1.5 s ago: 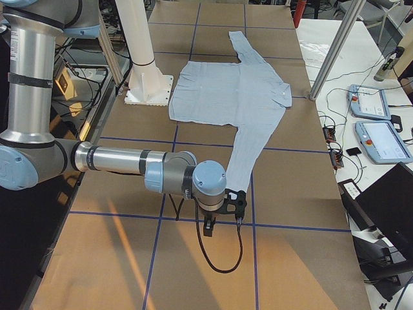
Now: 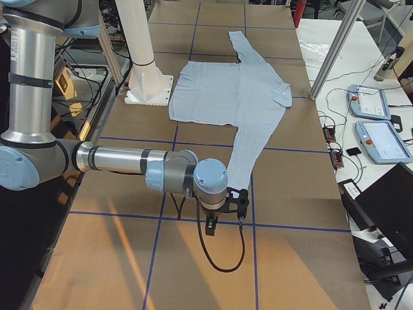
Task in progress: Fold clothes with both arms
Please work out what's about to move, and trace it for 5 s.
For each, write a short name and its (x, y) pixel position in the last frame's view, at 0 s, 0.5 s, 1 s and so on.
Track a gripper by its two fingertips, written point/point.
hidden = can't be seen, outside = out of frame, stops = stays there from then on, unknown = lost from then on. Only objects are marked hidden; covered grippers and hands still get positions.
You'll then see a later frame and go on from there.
robot's right gripper: (216, 204)/(213, 229) (223, 200)/(220, 224) (226, 196)/(227, 220) (229, 190)/(231, 210) (230, 183)/(231, 202) (228, 184)/(230, 201) (227, 186)/(228, 201) (225, 187)/(227, 200) (225, 189)/(226, 198) (225, 190)/(226, 197) (226, 193)/(226, 194)

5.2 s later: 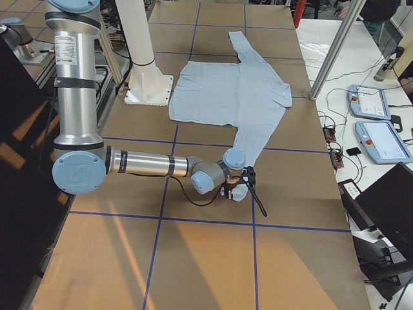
light blue long-sleeved shirt: (235, 102) (235, 100) (234, 99) (234, 96) (233, 93) stops
robot's left gripper: outside outside outside outside outside outside outside outside outside outside (233, 6)/(235, 11)
robot's right gripper: (226, 192)/(226, 193) (232, 178)/(232, 179) (248, 140)/(248, 140) (255, 100)/(256, 101) (253, 80)/(253, 80) (249, 72)/(249, 72) (248, 69)/(248, 70) (246, 68)/(246, 69) (243, 60)/(249, 69) (243, 61)/(248, 71) (245, 76)/(248, 86)

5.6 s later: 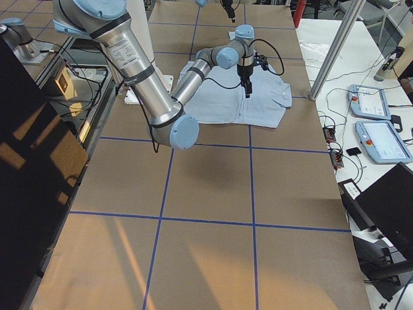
robot's left gripper: (229, 20)/(233, 24) (228, 26)/(231, 31) (229, 30)/(231, 34) (229, 31)/(231, 34) (229, 31)/(231, 34) (229, 31)/(231, 34) (230, 32)/(230, 33) (230, 32)/(230, 32) (234, 31)/(234, 31) (246, 34)/(246, 34) (249, 56)/(249, 56)
robot's right gripper: (243, 87)/(247, 98) (242, 88)/(247, 98) (242, 88)/(247, 98) (242, 88)/(247, 98) (242, 88)/(247, 98) (242, 87)/(247, 98) (242, 88)/(247, 98) (242, 87)/(246, 98) (238, 90)/(243, 102) (235, 93)/(238, 104) (231, 99)/(234, 111)

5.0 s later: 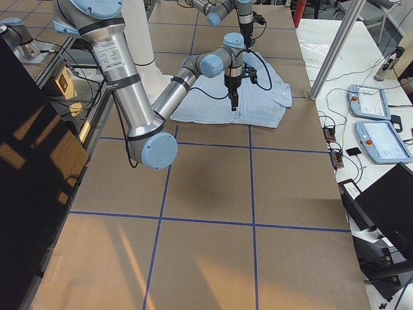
robot's left gripper: (249, 56)/(249, 56) (245, 70)/(245, 70) (243, 79)/(243, 79) (240, 82)/(240, 82) (238, 85)/(239, 85) (228, 94)/(230, 95) (225, 89)/(232, 93) (221, 71)/(226, 76) (216, 57)/(219, 62) (214, 54)/(218, 60) (214, 54)/(217, 60)
robot's right gripper: (231, 99)/(234, 111) (231, 100)/(234, 113) (232, 102)/(234, 114) (232, 104)/(235, 116) (232, 104)/(235, 116) (232, 104)/(235, 116) (231, 106)/(234, 118) (222, 103)/(223, 115) (204, 105)/(203, 118) (191, 106)/(189, 118) (186, 108)/(184, 119)

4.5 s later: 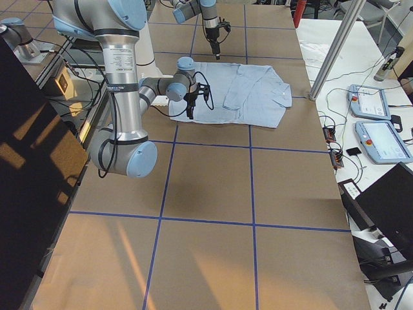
robot's left gripper: (214, 54)/(218, 60) (214, 54)/(217, 60) (214, 54)/(217, 60) (213, 54)/(216, 60) (213, 54)/(216, 60) (213, 54)/(216, 60) (213, 54)/(215, 60) (213, 54)/(215, 61) (213, 54)/(215, 61) (209, 54)/(211, 60) (196, 57)/(198, 64)
robot's right gripper: (192, 107)/(189, 118) (186, 108)/(184, 119) (182, 110)/(180, 121) (179, 112)/(178, 123) (177, 115)/(176, 124) (175, 116)/(174, 124) (174, 117)/(173, 124) (173, 119)/(172, 122) (173, 119)/(173, 119) (176, 114)/(176, 114) (177, 110)/(177, 110)

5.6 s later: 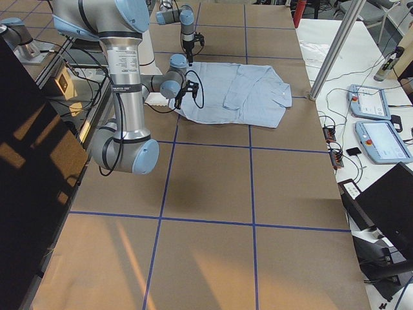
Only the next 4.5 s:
robot's left gripper: (188, 59)/(190, 66) (188, 60)/(190, 67) (189, 60)/(190, 67) (189, 61)/(190, 67) (190, 63)/(190, 66) (190, 63)/(190, 66) (190, 62)/(190, 62) (195, 58)/(195, 58) (199, 56)/(199, 56) (196, 53)/(196, 53)
robot's right gripper: (179, 109)/(179, 109) (179, 108)/(179, 109) (180, 109)/(180, 109) (180, 109)/(180, 109) (180, 110)/(180, 110) (181, 110)/(181, 110) (184, 109)/(184, 109) (193, 104)/(193, 104) (198, 103)/(198, 103) (201, 101)/(201, 101)

